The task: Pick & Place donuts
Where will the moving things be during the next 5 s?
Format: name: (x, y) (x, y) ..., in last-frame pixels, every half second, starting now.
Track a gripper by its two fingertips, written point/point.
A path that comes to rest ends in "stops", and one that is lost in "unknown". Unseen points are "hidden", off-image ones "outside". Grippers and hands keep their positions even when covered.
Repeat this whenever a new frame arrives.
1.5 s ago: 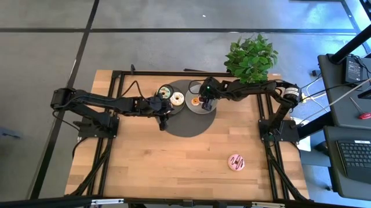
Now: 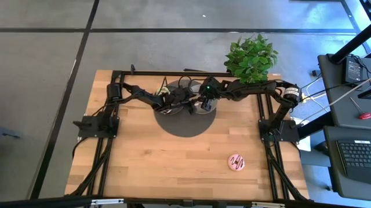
robot's left gripper: (197, 96)/(199, 99) (197, 96)/(199, 99) (196, 96)/(199, 99) (196, 96)/(198, 99) (196, 96)/(198, 99) (188, 99)/(190, 103) (188, 102)/(190, 106) (188, 102)/(190, 106) (188, 102)/(190, 106) (188, 109)/(189, 112) (191, 127)/(190, 132)
robot's right gripper: (201, 98)/(203, 93) (201, 98)/(203, 93) (200, 98)/(202, 93) (200, 98)/(202, 93) (202, 97)/(204, 91) (206, 97)/(208, 92) (208, 98)/(210, 93) (207, 97)/(209, 92) (206, 96)/(209, 91) (212, 113)/(213, 107) (229, 147)/(227, 140)

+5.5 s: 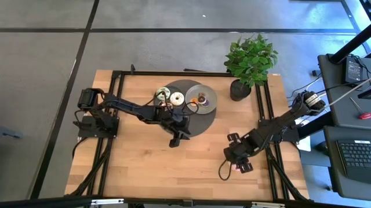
pink donut with dark drizzle: (236, 162) hidden hidden hidden hidden hidden (186, 126) stops
robot's left gripper: (190, 135)/(189, 139) (190, 135)/(189, 139) (191, 134)/(190, 138) (191, 134)/(190, 138) (185, 130)/(184, 135) (176, 128)/(175, 133) (176, 124)/(175, 128) (175, 124)/(174, 129) (175, 124)/(174, 129) (176, 124)/(175, 129) (186, 118)/(186, 122)
robot's right gripper: (234, 161)/(232, 154) (234, 160)/(232, 154) (235, 160)/(233, 153) (236, 161)/(234, 156) (227, 152)/(227, 151) (196, 129)/(196, 128) (184, 122)/(184, 121) (185, 122)/(185, 121) (185, 124)/(184, 119) (195, 122)/(194, 115) (203, 123)/(203, 116)

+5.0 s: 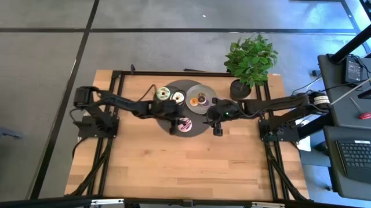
pink donut with dark drizzle: (184, 125) (184, 125) (184, 125) (183, 126) (176, 112) (168, 99) stops
robot's left gripper: (186, 118)/(186, 122) (184, 117)/(184, 121) (183, 119)/(183, 122) (183, 121)/(183, 123) (177, 110)/(177, 110) (168, 96)/(168, 96) (165, 96)/(165, 96) (164, 95)/(165, 96) (163, 93)/(166, 95) (164, 91)/(166, 93) (168, 96)/(169, 100)

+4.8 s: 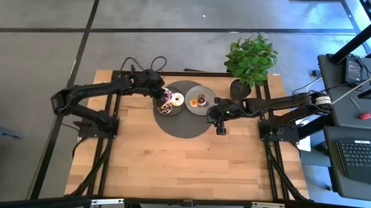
robot's left gripper: (165, 92)/(167, 95) (159, 106)/(159, 110) (147, 105)/(147, 109) stops
robot's right gripper: (207, 123)/(207, 116) (220, 121)/(220, 115) (230, 118)/(231, 112) stops

